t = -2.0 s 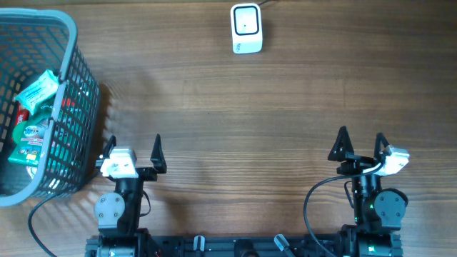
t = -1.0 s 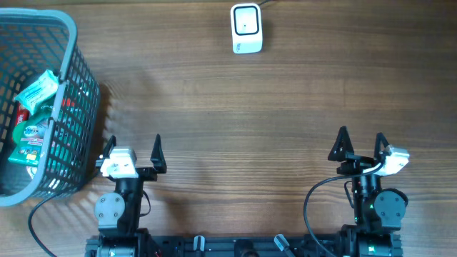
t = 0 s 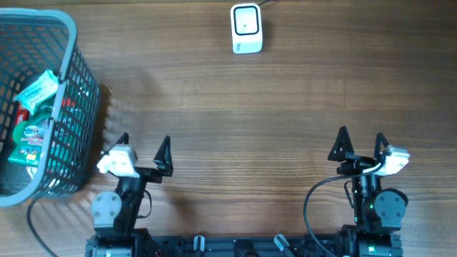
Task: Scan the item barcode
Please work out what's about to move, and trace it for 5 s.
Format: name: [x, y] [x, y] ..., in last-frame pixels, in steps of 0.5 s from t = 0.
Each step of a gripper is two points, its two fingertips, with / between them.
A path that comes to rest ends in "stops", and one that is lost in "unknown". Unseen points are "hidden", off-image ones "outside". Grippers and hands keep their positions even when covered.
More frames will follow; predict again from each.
green 3M glove packet: [37, 134] [37, 134] hidden [37, 134] [38, 133] [38, 133] [32, 119] [24, 101] [36, 97] [124, 105] [213, 115]
slim green and white candy pack: [41, 177] [41, 177] hidden [41, 177] [41, 177] [41, 177] [46, 175] [51, 173] [56, 171] hidden hidden
robot's left gripper: [128, 134]/[164, 137] [100, 69]/[142, 61] [5, 97]/[29, 52] outside outside [27, 173]/[37, 136] [68, 146]/[68, 146] [18, 115]/[18, 115] [50, 137]/[50, 137] [113, 149]/[113, 149] [198, 131]/[198, 131]

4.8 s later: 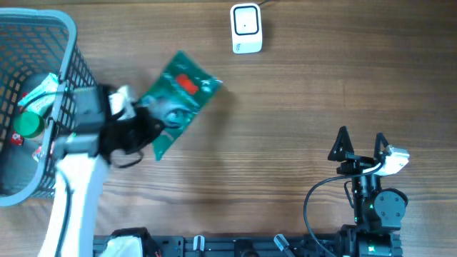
green 3M glove packet: [176, 104] [267, 132] [286, 139] [289, 140] stops
robot's left gripper: [161, 126]/[161, 126] [235, 139]/[244, 140] [173, 91]/[211, 86] outside [11, 147]/[18, 110] [19, 142]/[41, 111] [34, 137]/[45, 123] [16, 129]/[28, 114] [10, 141]/[19, 104] [47, 158]/[33, 128] [53, 146]/[36, 116]

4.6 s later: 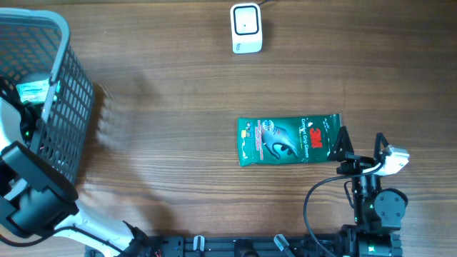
small jar with green lid: [29, 120] [28, 119] [27, 117] [28, 116] [10, 94] [68, 77] [145, 87] [206, 106] [217, 111] stops
robot's left gripper: [48, 155]/[33, 126] [33, 142]/[13, 109] [31, 141]/[6, 113] [30, 136]/[23, 128] outside [40, 77]/[39, 63] [145, 82]/[151, 70] [194, 101]/[201, 94] [205, 106]/[214, 99] [210, 108]/[221, 101] [206, 116]/[233, 98]

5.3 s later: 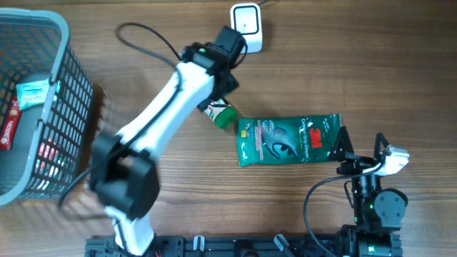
small pink and white pack: [46, 152] [46, 152] [46, 152] [46, 152] [46, 152] [46, 152] [47, 152] [48, 151] [50, 148] [53, 139] [51, 138]
robot's left gripper: [203, 100]/[223, 87] [186, 81]/[197, 73] [174, 96]/[200, 78] [165, 99]/[200, 77] outside [2, 155]/[26, 120] [19, 172]/[40, 139] [32, 171]/[52, 141] [37, 167]/[56, 136] [46, 163]/[63, 133] [48, 156]/[52, 122]

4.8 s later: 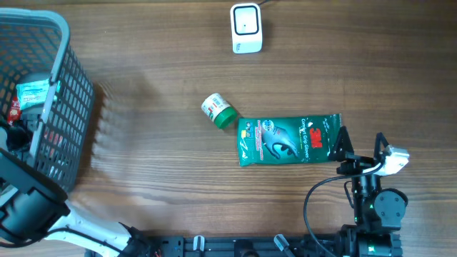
small pink and white pack: [52, 138] [49, 138] [28, 114] [6, 89] [66, 103] [147, 127] [228, 151] stops
robot's left gripper: [44, 160]/[49, 126] [48, 154]/[59, 121] [51, 153]/[60, 135] outside [132, 68]/[154, 59] [222, 143]/[244, 140] [200, 119]/[237, 113] outside/[21, 42] outside [5, 180]/outside [48, 186]/[30, 162]

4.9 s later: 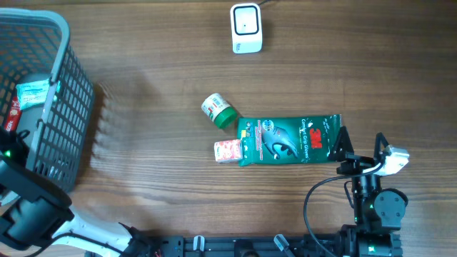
slim green and white candy pack: [49, 173] hidden hidden hidden hidden hidden [190, 140] [190, 152] [190, 156] stops
red stick sachet: [11, 122] [10, 128] [9, 132] [9, 132] [9, 132] [9, 132] [9, 132] [9, 132] [9, 132] [9, 132] hidden
robot's left gripper: [42, 183]/[23, 159] [63, 194]/[47, 171] [56, 183]/[54, 181] [3, 153]/[2, 151] [39, 95]/[38, 92] [163, 105]/[165, 103] [190, 146]/[194, 139] [167, 111]/[192, 83] outside/[4, 53] outside [40, 121]/[41, 92]

